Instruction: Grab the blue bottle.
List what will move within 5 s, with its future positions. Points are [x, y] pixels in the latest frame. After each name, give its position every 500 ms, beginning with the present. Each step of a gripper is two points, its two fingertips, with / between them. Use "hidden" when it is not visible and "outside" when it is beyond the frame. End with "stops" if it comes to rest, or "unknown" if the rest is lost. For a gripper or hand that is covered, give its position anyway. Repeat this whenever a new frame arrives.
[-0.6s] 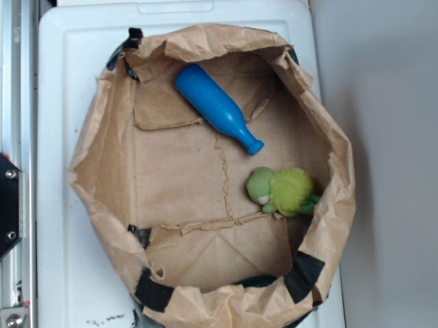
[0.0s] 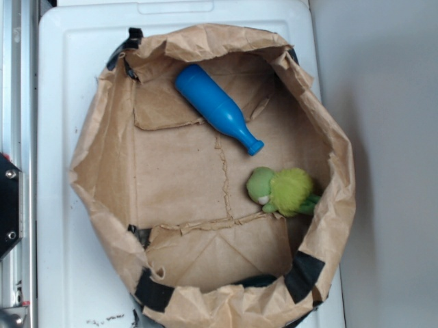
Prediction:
green plush toy: [283, 192] hidden hidden hidden hidden [283, 192] [283, 192] [284, 192] [290, 196] [292, 198] [288, 192]
black robot gripper: outside outside [212, 188]/[277, 181] [215, 188]/[280, 181] [190, 173]/[251, 155] [174, 157]/[230, 130] [222, 157]/[267, 133] [251, 166]/[295, 139] [261, 171]/[301, 143] [271, 168]/[294, 153] [267, 154]/[284, 141]

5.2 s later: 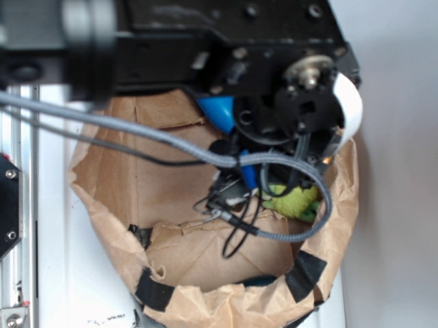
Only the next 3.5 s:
blue plastic bottle: [217, 107] [217, 107] [217, 107] hidden hidden [214, 107] [216, 108] [209, 115]
black robot gripper: [255, 152]/[273, 140] [242, 162]/[285, 140] [243, 174]/[296, 146] [224, 155]/[273, 126] [209, 137]/[253, 109] [207, 123]/[240, 98] [212, 123]/[238, 101] [209, 130]/[234, 108]

